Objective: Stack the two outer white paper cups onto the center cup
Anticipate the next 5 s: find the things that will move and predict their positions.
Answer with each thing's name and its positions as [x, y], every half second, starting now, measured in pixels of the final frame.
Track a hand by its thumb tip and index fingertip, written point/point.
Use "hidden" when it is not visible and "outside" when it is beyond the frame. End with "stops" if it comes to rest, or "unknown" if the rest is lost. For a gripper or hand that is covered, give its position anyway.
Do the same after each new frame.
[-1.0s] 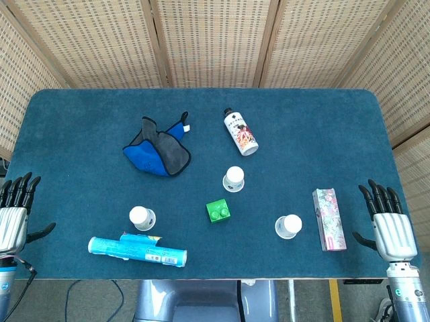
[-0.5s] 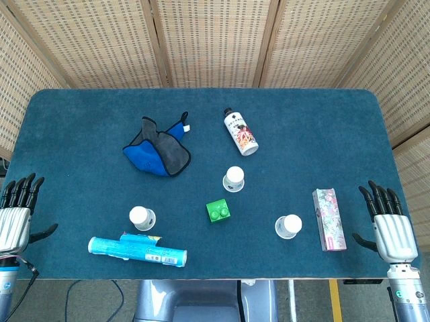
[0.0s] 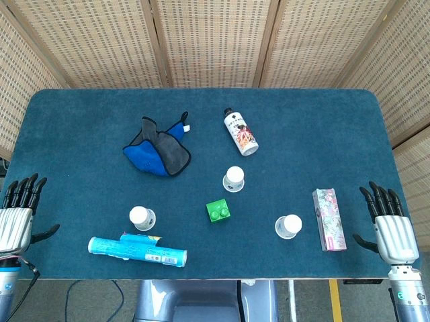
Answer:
white paper cup: [142, 218] [142, 218] [142, 218] [142, 218] [142, 218] [142, 218] [144, 215] [169, 193] [211, 172] [231, 172] [235, 176]
left robot hand: [59, 225]/[46, 178] [66, 223]/[54, 176] [89, 219]/[96, 181] [110, 220]/[123, 190] [124, 224]/[138, 197] [132, 225]/[145, 203] [135, 224]/[145, 202] [156, 203]/[168, 181] [197, 181]/[211, 160] [219, 180]/[233, 160] [225, 181]/[243, 155]
right robot hand: [354, 235]/[360, 187] [355, 234]/[361, 187] [356, 233]/[364, 186] [357, 233]/[367, 186] [360, 233]/[371, 185] [361, 232]/[374, 184] [362, 232]/[375, 184] [366, 228]/[381, 181] [374, 222]/[392, 177] [378, 220]/[398, 176] [379, 220]/[398, 176]

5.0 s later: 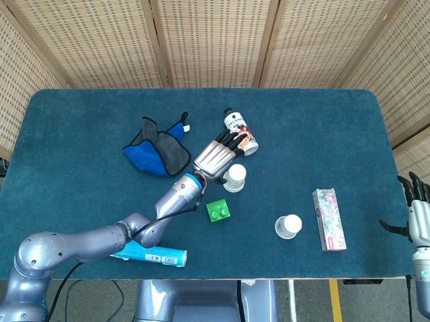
white paper cup: [288, 226] [288, 226] [288, 226] [288, 226] [288, 226] [288, 226] [285, 222] [272, 203] [251, 185] [240, 176] [236, 175]
left robot hand: [225, 181]/[243, 155] [185, 175]/[202, 142] [97, 203]/[101, 162] [81, 220]/[81, 179] [75, 227]/[74, 185] [77, 226]/[75, 184] [76, 225]/[74, 183] [76, 223]/[73, 181] [76, 221]/[72, 179] stops
right robot hand: [379, 220]/[398, 176] [374, 223]/[390, 180] [358, 226]/[367, 183] [323, 234]/[320, 197] [303, 238]/[296, 205] [297, 238]/[291, 210] [293, 234]/[287, 209] [281, 217]/[275, 193] [261, 199]/[254, 175] [249, 188]/[243, 167] [246, 186]/[239, 161]

